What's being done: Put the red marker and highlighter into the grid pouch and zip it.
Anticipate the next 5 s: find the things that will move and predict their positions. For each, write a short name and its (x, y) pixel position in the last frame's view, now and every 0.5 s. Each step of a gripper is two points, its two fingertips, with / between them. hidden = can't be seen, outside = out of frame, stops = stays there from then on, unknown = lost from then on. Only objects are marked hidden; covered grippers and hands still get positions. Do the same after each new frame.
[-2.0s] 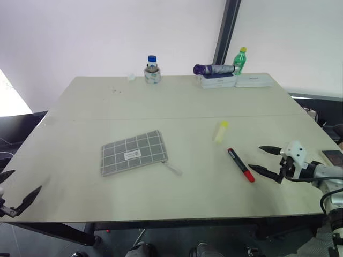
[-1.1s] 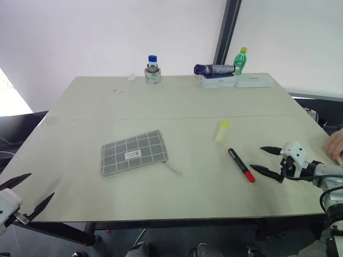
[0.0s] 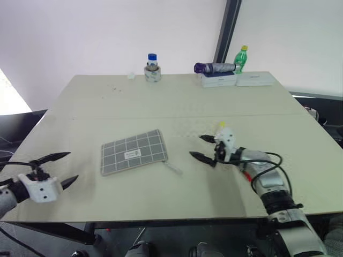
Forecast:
grey grid zipper pouch: (133, 153) (133, 153) (135, 152) (136, 151) (137, 151) (139, 149) (145, 149) (150, 149) (157, 145) (160, 144) (161, 144)
left gripper: (71, 153)/(79, 175) (88, 150)/(89, 170) (105, 146)/(106, 167) (110, 152)/(109, 165) (115, 159)/(113, 164) (118, 159)/(116, 164) (124, 160)/(122, 165) (128, 159)/(126, 164) (137, 154)/(135, 159) (140, 149)/(139, 155) (141, 149)/(140, 155)
right gripper: (199, 137)/(189, 152) (178, 139)/(176, 141) (171, 142)/(170, 143) (171, 142)/(170, 144) (171, 143)/(170, 144) (181, 135)/(171, 146) (181, 145)/(169, 153) (175, 151)/(167, 155) (165, 151)/(161, 154) (149, 157)/(146, 161) (146, 156)/(144, 160)

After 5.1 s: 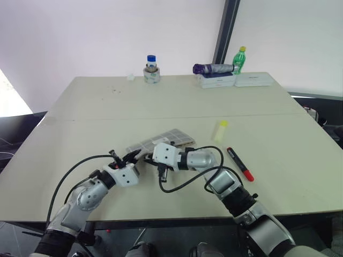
grey grid zipper pouch: (161, 144) (166, 146) (160, 143) (148, 141) (141, 139) (140, 132) (143, 132) (144, 136) (146, 137) (148, 137) (149, 136)
left gripper: (141, 149)/(140, 155) (145, 152)/(144, 157) (139, 150)/(139, 155) (131, 148)/(130, 151) (125, 146)/(124, 150) (122, 137)/(122, 142) (123, 139)/(124, 144) (121, 146)/(123, 150) (123, 147)/(125, 151) (126, 148)/(128, 152) (126, 146)/(128, 151)
right gripper: (146, 156)/(144, 160) (145, 157)/(144, 165) (164, 146)/(160, 168) (177, 130)/(167, 151) (175, 129)/(166, 149) (178, 126)/(168, 145) (191, 128)/(179, 144) (234, 142)/(217, 152) (240, 141)/(220, 149) (223, 127)/(210, 129) (215, 125)/(204, 129)

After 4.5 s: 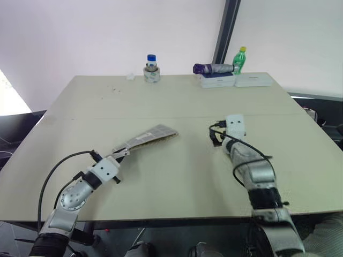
grey grid zipper pouch: (148, 137) (149, 136) (150, 135) (150, 135) (151, 135) (152, 138) (157, 141) (163, 143) stops
yellow highlighter: hidden hidden (195, 119) (185, 135) (177, 146) (176, 145) (175, 145) (163, 148) hidden hidden hidden
left gripper: (126, 148)/(128, 152) (126, 146)/(128, 151) (127, 145)/(129, 149) (127, 145)/(129, 149) (129, 146)/(130, 150) (131, 148)/(133, 153) (137, 151)/(137, 156) (146, 151)/(144, 157) stops
right gripper: (223, 127)/(210, 129) (215, 125)/(204, 129) (206, 124)/(198, 128) (194, 135)/(188, 142) (187, 145)/(182, 154) (186, 143)/(182, 152) (182, 142)/(180, 151) (169, 142)/(169, 153) (192, 145)/(185, 156) (221, 149)/(205, 158) (243, 152)/(222, 159)

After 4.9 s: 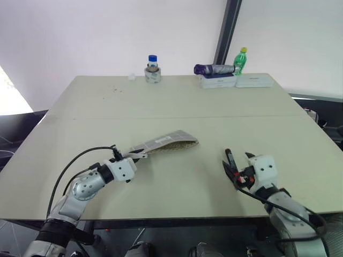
grey grid zipper pouch: (165, 143) (165, 143) (165, 143) (165, 143) (168, 145) (168, 148) (172, 145) (176, 144) stops
black marker with red cap: (234, 167) (226, 157) (218, 148) (195, 153) (179, 148) (168, 150) (169, 146) (173, 145) (175, 145) (176, 145) hidden
left gripper: (144, 149)/(144, 155) (144, 149)/(144, 155) (144, 150)/(144, 156) (145, 150)/(144, 156) (147, 150)/(146, 156) (151, 151)/(148, 157) (151, 149)/(149, 155) (154, 148)/(153, 154) (156, 150)/(155, 155) (158, 150)/(156, 155) (158, 152)/(156, 156)
right gripper: (245, 153)/(222, 160) (234, 151)/(219, 157) (222, 149)/(217, 153) (200, 153)/(198, 157) (176, 143)/(183, 149) (167, 143)/(163, 155) (177, 136)/(174, 161) (163, 141)/(161, 163) (155, 146)/(154, 158) (148, 150)/(147, 154) (164, 147)/(163, 149)

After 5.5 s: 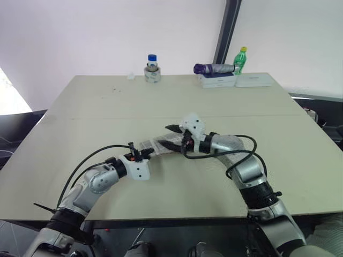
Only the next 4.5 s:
left gripper: (154, 149)/(153, 154) (156, 153)/(155, 157) (157, 153)/(156, 157) (155, 150)/(154, 154) (151, 145)/(151, 150) (150, 143)/(150, 148) (151, 143)/(150, 148) (152, 143)/(151, 148) (152, 143)/(151, 148) (150, 148)/(149, 153)
right gripper: (165, 127)/(157, 141) (164, 141)/(152, 150) (160, 146)/(155, 150) (164, 151)/(162, 153) (173, 155)/(172, 158) (175, 159)/(175, 161) (169, 156)/(161, 164) (161, 153)/(151, 160) (150, 152)/(147, 155) (175, 155)/(173, 156)

